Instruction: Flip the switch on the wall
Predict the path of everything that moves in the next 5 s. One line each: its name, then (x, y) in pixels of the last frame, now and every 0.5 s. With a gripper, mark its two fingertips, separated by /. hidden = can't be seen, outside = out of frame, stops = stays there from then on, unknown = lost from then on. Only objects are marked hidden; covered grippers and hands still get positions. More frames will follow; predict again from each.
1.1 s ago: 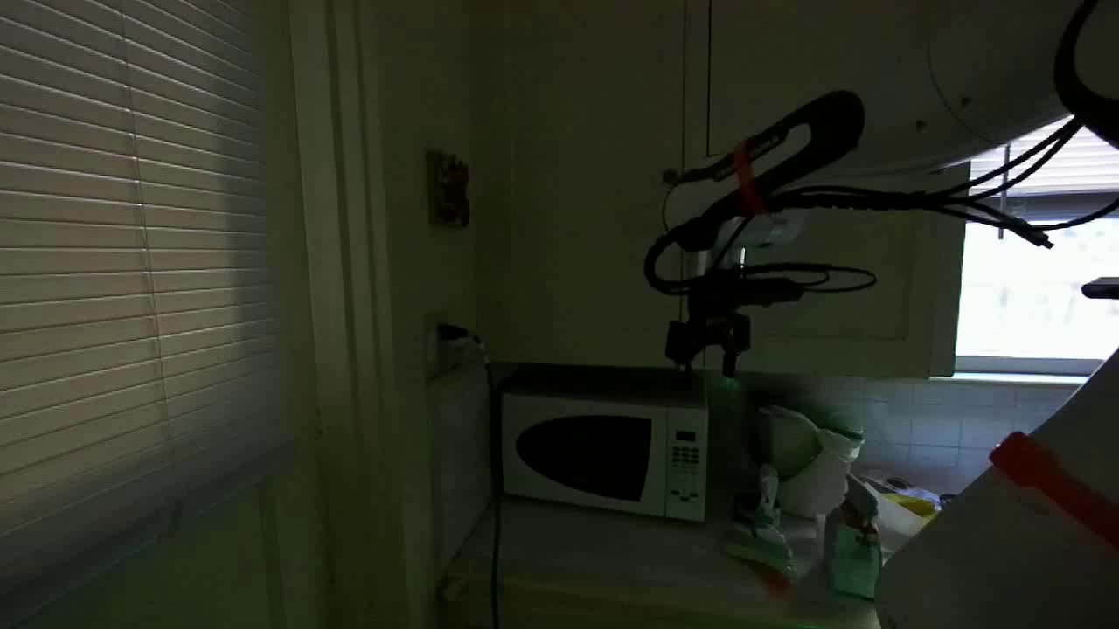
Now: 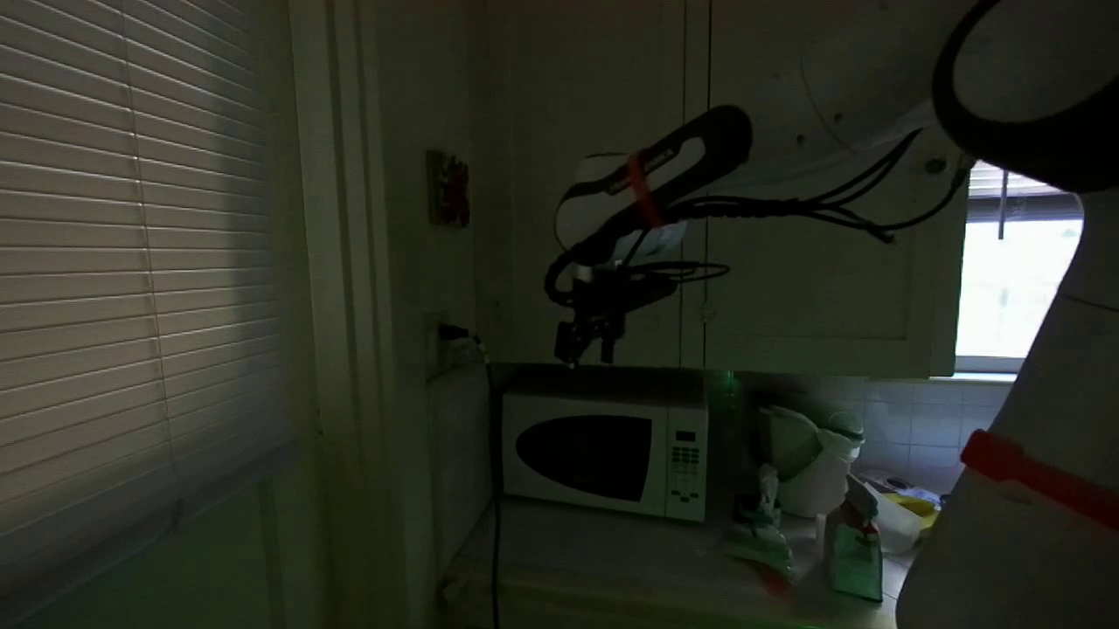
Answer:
gripper: (606, 362)/(575, 379) (535, 358)/(522, 371) (496, 363)/(496, 363) (495, 363)/(495, 363) (466, 361)/(466, 361) (443, 355)/(443, 355) (433, 345)/(433, 345) (433, 344)/(433, 345) (443, 339)/(443, 339) (467, 337)/(456, 346) (485, 335)/(458, 348)

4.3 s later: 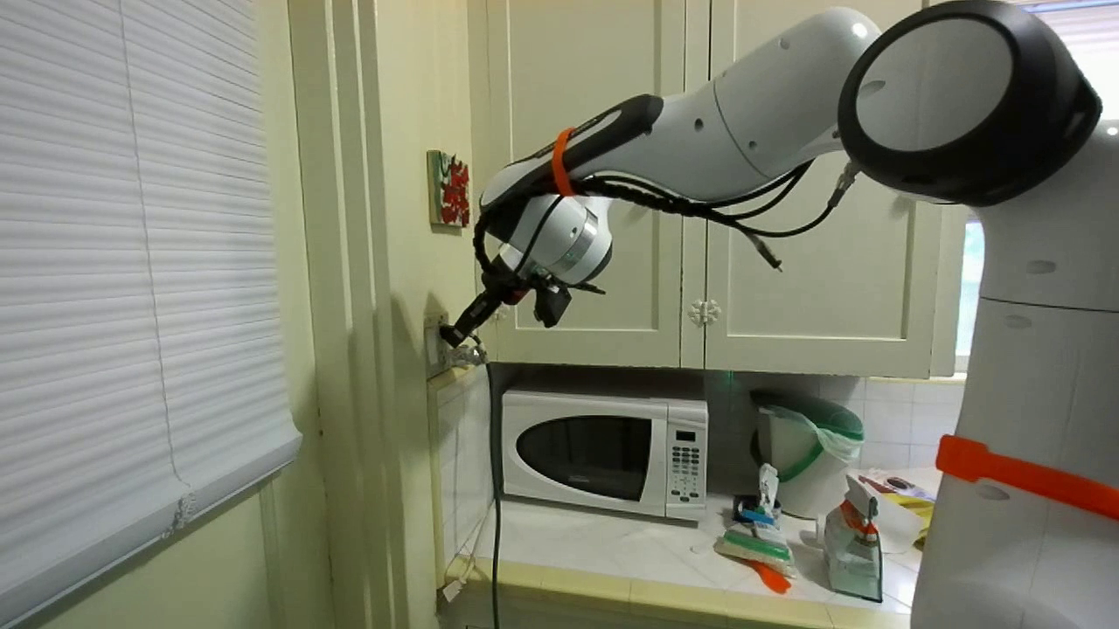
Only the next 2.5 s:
gripper: (457, 340)/(452, 345) (478, 335)/(457, 347) (495, 337)/(466, 350) (512, 340)/(479, 351) (517, 345)/(482, 352) (523, 346)/(487, 352)

